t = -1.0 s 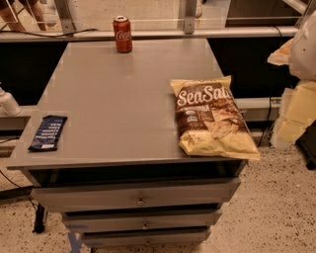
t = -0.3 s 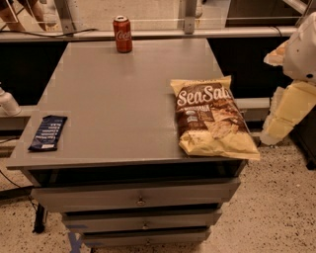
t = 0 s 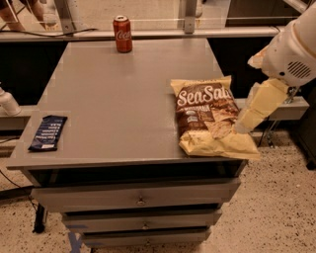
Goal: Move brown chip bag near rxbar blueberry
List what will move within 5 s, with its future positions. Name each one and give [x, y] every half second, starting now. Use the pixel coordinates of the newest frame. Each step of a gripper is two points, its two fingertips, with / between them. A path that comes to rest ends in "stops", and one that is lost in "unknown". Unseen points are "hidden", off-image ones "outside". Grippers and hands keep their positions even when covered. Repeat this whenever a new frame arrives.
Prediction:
brown Sea Salt chip bag: [211, 119] [211, 119] [211, 119] [211, 120] [209, 119] [206, 116] [192, 112] [164, 108] [132, 107] [114, 102] [95, 97]
robot gripper with yellow fingers: [239, 130]/[249, 63] [215, 121]/[231, 71] [207, 112]/[224, 83] [204, 108]/[215, 92] [201, 101]/[207, 94] [200, 88]/[204, 84] [180, 81]/[183, 78] [149, 79]/[152, 75] [115, 77]/[118, 73] [96, 72]/[99, 68] [77, 68]/[80, 63]

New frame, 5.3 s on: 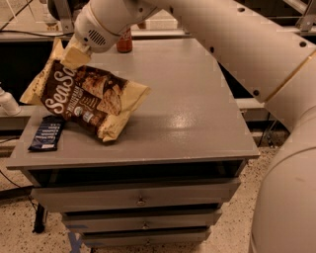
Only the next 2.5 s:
brown Sea Salt chip bag: [83, 94] [91, 99] [100, 104] stops
robot gripper with yellow fingers: [65, 65]/[68, 60] [69, 71]/[72, 58] [74, 78]/[77, 57] [77, 89]/[83, 41] [103, 92]/[108, 38] [173, 76]/[184, 29]

